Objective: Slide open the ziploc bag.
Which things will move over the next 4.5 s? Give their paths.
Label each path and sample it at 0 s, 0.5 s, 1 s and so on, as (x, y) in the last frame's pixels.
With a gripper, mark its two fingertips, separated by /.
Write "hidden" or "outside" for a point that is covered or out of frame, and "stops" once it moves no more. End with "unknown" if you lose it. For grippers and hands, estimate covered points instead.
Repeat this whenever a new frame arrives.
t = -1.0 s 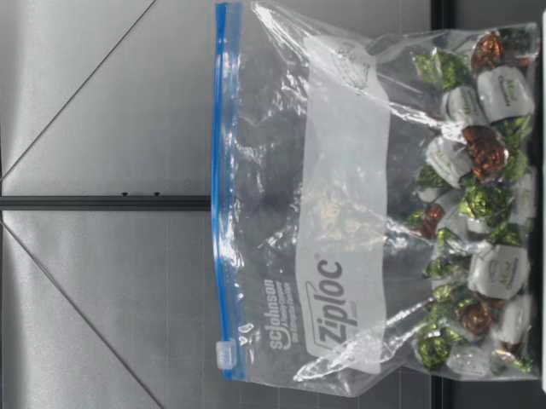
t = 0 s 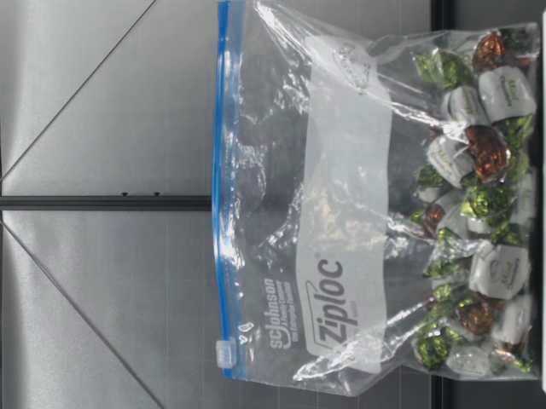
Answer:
clear Ziploc bag of candies: (374, 202) (374, 202) (374, 201) (375, 201) (376, 200) (376, 200) (378, 201) (381, 203) (381, 208) (382, 212)
white plastic zipper slider: (226, 354) (226, 353) (226, 352) (226, 352) (224, 351) (224, 351) (232, 331) (235, 263) (235, 170) (234, 77)
left gripper: outside outside outside (166, 371)/(178, 355) (212, 365)/(222, 348) (224, 364)/(228, 354) (234, 337)/(235, 333) (238, 267)/(238, 264) (240, 172)/(238, 172) (242, 78)/(237, 80)
right gripper: outside outside outside (262, 363)/(270, 366) (264, 360)/(266, 363) (265, 361)/(267, 364) (265, 364)/(267, 366) (267, 370)/(269, 372) (276, 380)/(278, 382) (285, 390)/(287, 392)

